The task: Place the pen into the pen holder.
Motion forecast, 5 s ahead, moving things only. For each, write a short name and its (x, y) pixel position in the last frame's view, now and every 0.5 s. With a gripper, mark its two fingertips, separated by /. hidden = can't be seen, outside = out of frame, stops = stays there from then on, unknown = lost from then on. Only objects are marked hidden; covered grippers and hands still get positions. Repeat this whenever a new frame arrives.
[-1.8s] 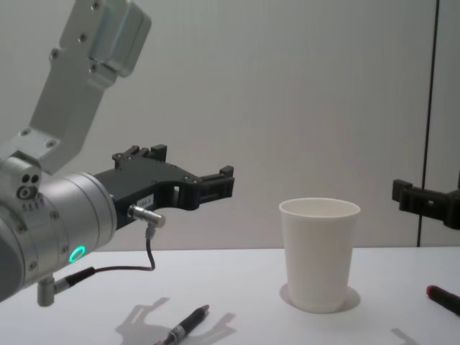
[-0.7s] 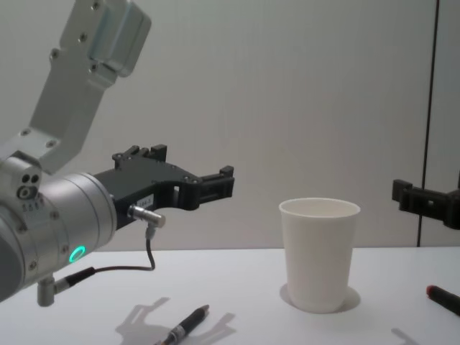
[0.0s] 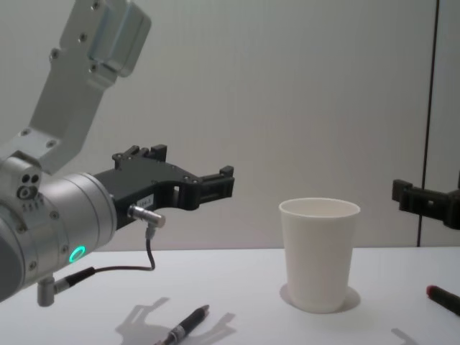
right gripper: (398, 191)/(459, 180) (398, 191)/(459, 180) (398, 191)/(459, 180) (398, 191)/(459, 180) (391, 194)/(454, 182) (382, 198)/(447, 185) (382, 199)/(439, 187) (420, 202)/(451, 189) (452, 213)/(459, 197) (449, 237)/(459, 216) (439, 261)/(459, 237)

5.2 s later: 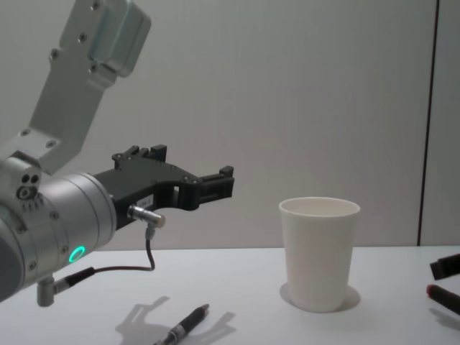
black marker with red ends: (448, 301) (448, 301) (448, 301) (448, 301) (448, 302) (447, 302) (447, 300) (445, 259) (439, 209) (432, 152) (413, 106)
right gripper: (435, 271)/(459, 245) (433, 291)/(459, 263) (433, 303)/(459, 276) (440, 307)/(459, 286) (451, 307)/(459, 293) (458, 305)/(459, 295) (458, 303)/(459, 293) (448, 260)/(458, 254) (434, 203)/(449, 199) (418, 137)/(434, 133) (395, 85)/(412, 80)

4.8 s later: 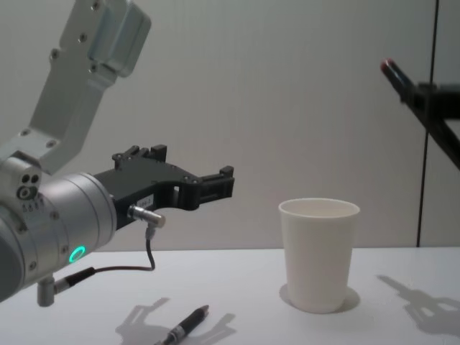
black marker with red ends: (427, 118) (393, 89) (360, 59) (334, 41) (326, 72) (319, 103) (317, 127) (315, 145) (314, 153) (309, 164) (305, 214)
right gripper: (408, 98)/(425, 93) (375, 67)/(392, 62) (342, 36)/(358, 31) (316, 16)/(332, 10) (311, 53)/(327, 46) (306, 87)/(323, 80) (302, 111)/(320, 104) (300, 129)/(317, 122) (300, 137)/(317, 131) (296, 148)/(313, 142) (283, 152)/(317, 147)

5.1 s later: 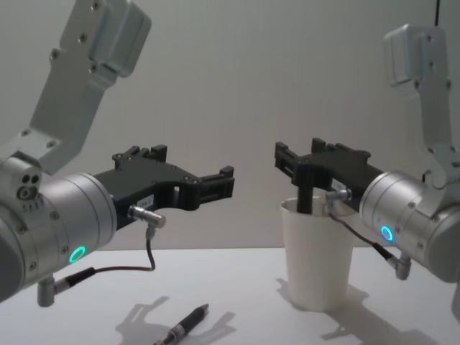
black marker with red ends: (305, 226) (300, 233) (319, 232) (322, 232) (314, 232) (309, 233) stops
left gripper: (160, 156)/(228, 180) (160, 156)/(228, 180) (160, 156)/(228, 180) (160, 156)/(228, 180) (160, 156)/(228, 180) (160, 156)/(228, 180) (160, 156)/(228, 180) (160, 156)/(228, 180) (160, 156)/(228, 180) (160, 156)/(228, 180) (144, 177)/(213, 202)
right gripper: (280, 152)/(318, 147) (270, 156)/(328, 148) (293, 111)/(354, 103) (312, 106)/(373, 98) (328, 128)/(387, 120) (336, 173)/(391, 161) (334, 242)/(385, 225) (334, 275)/(385, 256) (335, 285)/(386, 265) (335, 288)/(386, 268) (336, 289)/(387, 269)

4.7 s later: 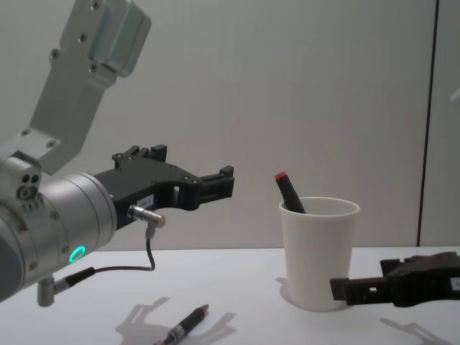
left gripper: (160, 156)/(228, 180) (133, 192)/(203, 216) (107, 227)/(178, 252) (101, 265)/(172, 291) (104, 293)/(174, 322) (106, 312)/(176, 336) (110, 328)/(179, 344) (112, 334)/(180, 344) (121, 337)/(178, 344) (126, 339)/(175, 344) (129, 340)/(172, 344)

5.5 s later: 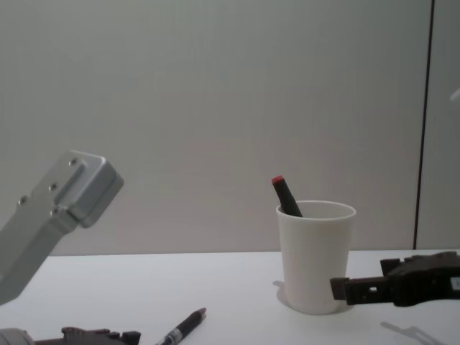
black marker with red ends: (306, 236) (306, 236) (305, 236) (305, 235) (306, 235) (306, 235) (307, 234) (315, 231) (312, 234) stops
ballpoint pen with black grip: (176, 335) (176, 335) (175, 334) (175, 334) (175, 334) (175, 335) (168, 335) (118, 300) (86, 241) (80, 165) (103, 75)
left gripper: (132, 341)/(170, 344) (135, 342)/(167, 344) (137, 343)/(164, 344) (140, 344)/(162, 344) (141, 344)/(160, 344) (142, 344)/(159, 344) (135, 344)/(153, 344) (95, 305)/(113, 310) (63, 244)/(83, 250) (55, 172)/(77, 177) (79, 82)/(103, 88)

